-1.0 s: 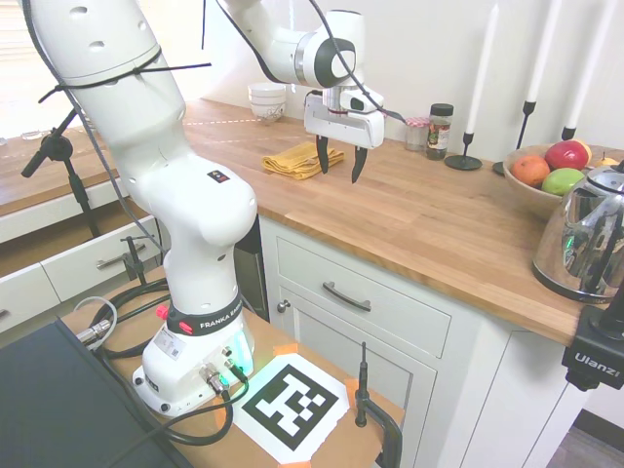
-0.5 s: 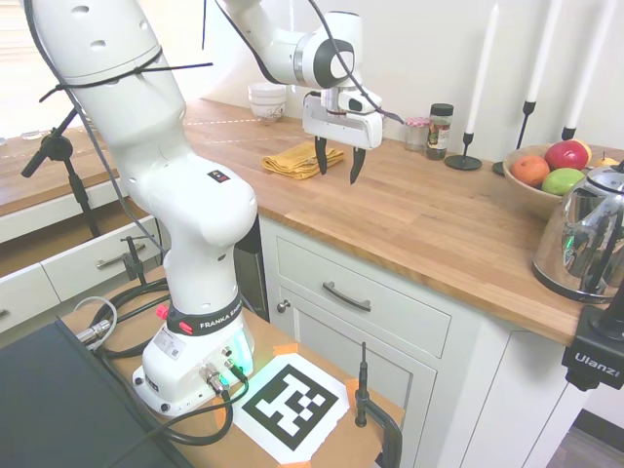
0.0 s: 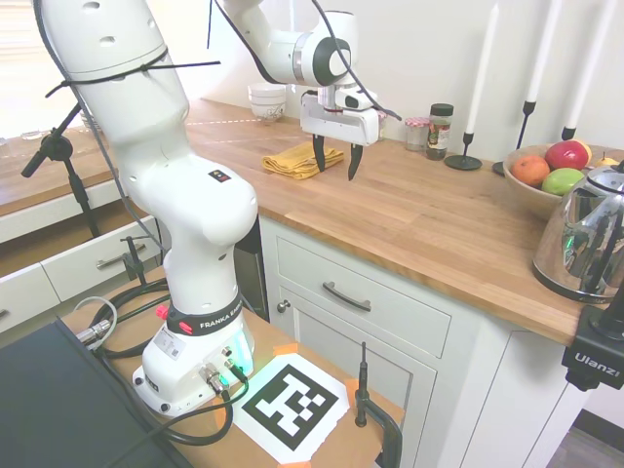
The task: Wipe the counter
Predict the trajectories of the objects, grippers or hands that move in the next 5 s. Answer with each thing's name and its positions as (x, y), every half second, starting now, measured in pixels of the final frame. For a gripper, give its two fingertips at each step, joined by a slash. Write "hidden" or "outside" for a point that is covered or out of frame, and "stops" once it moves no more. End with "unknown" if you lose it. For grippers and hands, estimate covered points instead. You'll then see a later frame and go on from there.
yellow folded cloth: (303, 160) (303, 160) (303, 160) (303, 160) (303, 160) (305, 160) (313, 161) (319, 162) (321, 161) (334, 164) (368, 174)
gripper: (350, 175)/(324, 167) (344, 159)/(319, 155) (326, 148)/(302, 146) (318, 145)/(294, 144) (318, 149)/(295, 149) (319, 152)/(296, 152) (327, 155)/(308, 154) (329, 156)/(318, 155) (325, 155)/(324, 155) (339, 157)/(338, 157) (376, 167)/(375, 167)

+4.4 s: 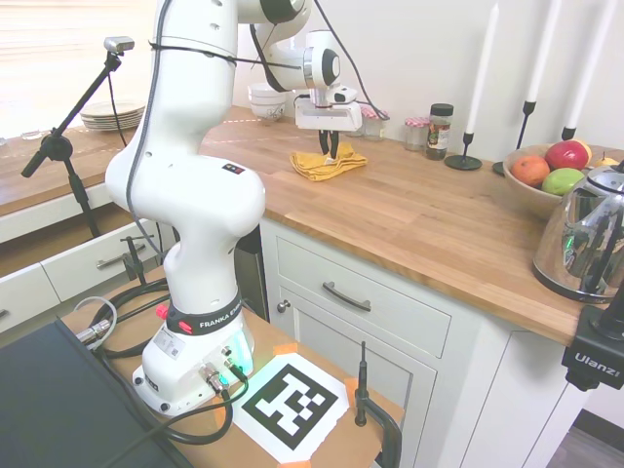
yellow folded cloth: (328, 162) (361, 172) (395, 182) (428, 192) (402, 185) (377, 178) (345, 168) (317, 159) (312, 158) (308, 157) (304, 157)
gripper: (332, 156)/(331, 156) (368, 164)/(366, 164) (406, 176)/(405, 176) (432, 187)/(431, 186) (428, 186)/(427, 186) (382, 172)/(381, 172) (343, 161)/(342, 160) (315, 151)/(314, 151) (298, 147)/(297, 147) (304, 146)/(303, 147) (314, 146)/(307, 147)

